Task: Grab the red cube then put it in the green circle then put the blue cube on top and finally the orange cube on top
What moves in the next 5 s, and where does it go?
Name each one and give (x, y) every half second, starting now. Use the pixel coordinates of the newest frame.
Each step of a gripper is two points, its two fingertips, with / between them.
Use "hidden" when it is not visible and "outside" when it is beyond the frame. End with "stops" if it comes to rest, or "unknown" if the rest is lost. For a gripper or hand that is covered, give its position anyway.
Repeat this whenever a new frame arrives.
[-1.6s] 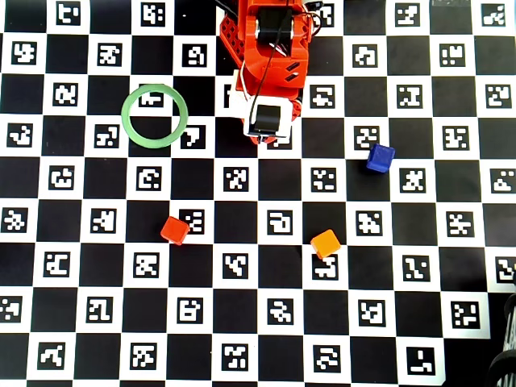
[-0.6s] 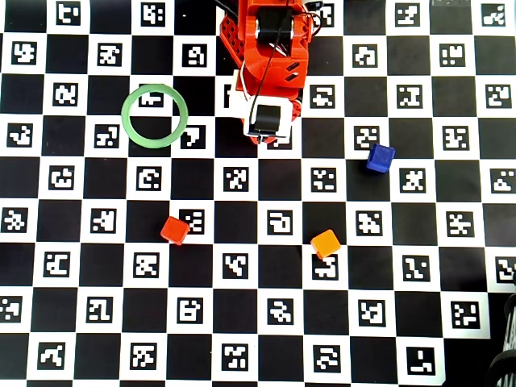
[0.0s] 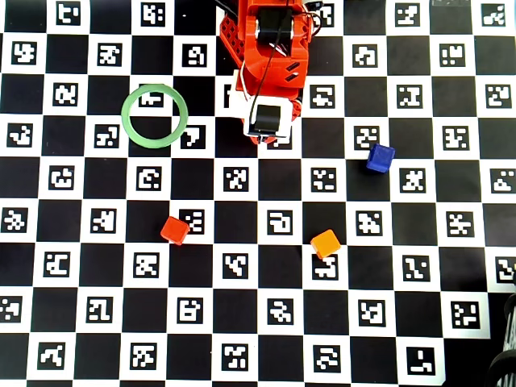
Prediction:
red robot gripper: (265, 140)/(259, 140) (265, 140)/(259, 140) (265, 140)/(259, 140) (264, 140)/(258, 139) (259, 140)/(253, 135) (244, 156)/(240, 143) (216, 196)/(216, 167) (188, 236)/(193, 191) (170, 265)/(178, 210) (174, 266)/(178, 215) (173, 269)/(178, 219)

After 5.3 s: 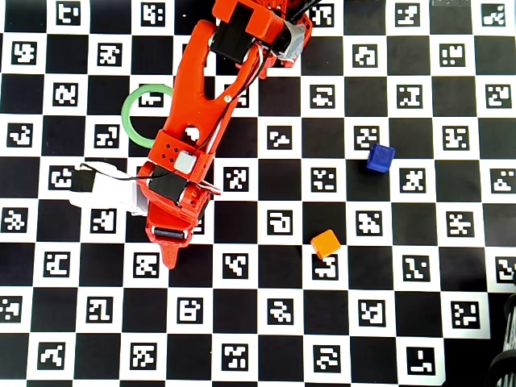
red cube: hidden hidden hidden hidden hidden hidden (168, 229) (156, 192) (148, 133) (147, 110) (152, 110)
red robot gripper: (170, 268)/(176, 218) (171, 268)/(176, 218) (175, 268)/(177, 218) (170, 268)/(176, 219) (160, 271)/(175, 221) (157, 264)/(175, 222) (161, 245)/(172, 219) (151, 208)/(159, 181) (143, 149)/(148, 123) (143, 126)/(147, 99) (150, 126)/(152, 100)

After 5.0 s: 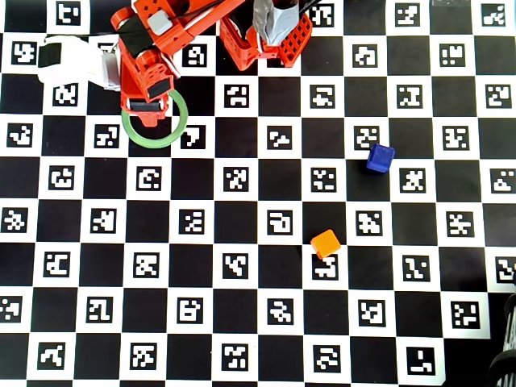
red robot gripper: (150, 126)/(152, 100) (152, 125)/(154, 100) (153, 125)/(156, 100) (150, 127)/(155, 102) (151, 128)/(155, 102) (149, 130)/(153, 104) (147, 131)/(152, 105) (146, 132)/(151, 105) (148, 132)/(152, 105) (152, 131)/(155, 103) (151, 138)/(154, 101)

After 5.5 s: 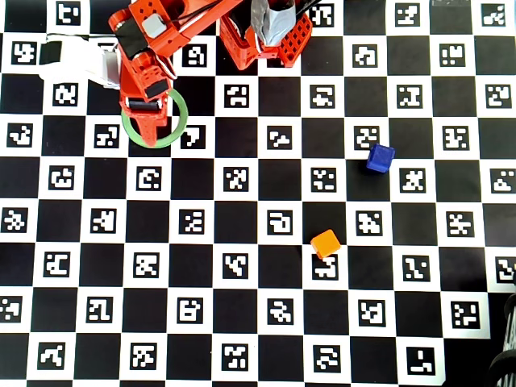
red robot gripper: (151, 146)/(152, 99) (138, 159)/(148, 106) (226, 219)/(241, 164) (330, 219)/(338, 163) (390, 202)/(396, 148) (396, 188)/(403, 137) (388, 184)/(393, 135) (378, 188)/(389, 142) (377, 194)/(388, 149) (373, 195)/(387, 149) (381, 196)/(393, 149)

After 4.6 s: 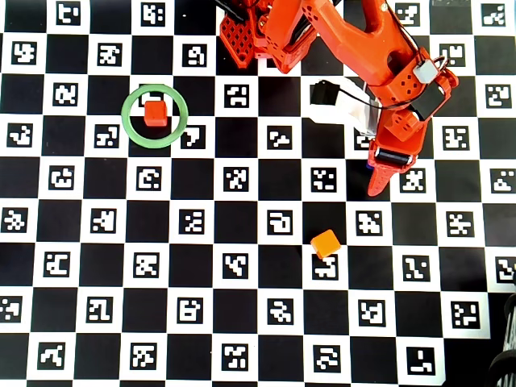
blue cube: (381, 158) (381, 158) (379, 160) hidden hidden (376, 167) hidden hidden hidden (145, 93) (144, 98)
red robot gripper: (372, 195)/(386, 149) (384, 196)/(395, 149) (380, 199)/(390, 153) (376, 198)/(386, 155) (372, 194)/(383, 156) (374, 188)/(383, 157) (311, 178)/(317, 149) (230, 167)/(235, 138) (150, 156)/(152, 127) (142, 119)/(146, 90) (140, 116)/(143, 87)

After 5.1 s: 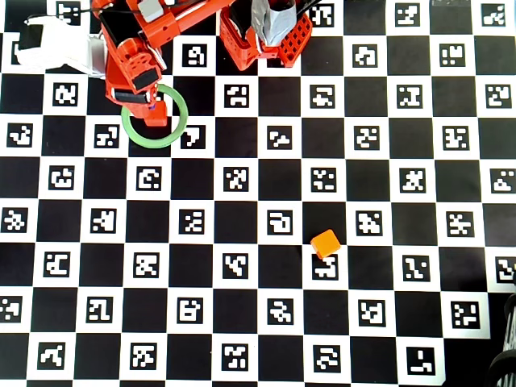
blue cube: (143, 99) (152, 110) (152, 109) hidden (152, 107) stops
red robot gripper: (140, 118)/(143, 89) (153, 129)/(152, 99) (152, 129)/(152, 98) (150, 125)/(150, 95) (152, 127)/(152, 97) (152, 127)/(152, 97) (152, 128)/(152, 98) (154, 128)/(154, 99) (154, 131)/(154, 98) (154, 133)/(153, 97) (154, 135)/(153, 96)

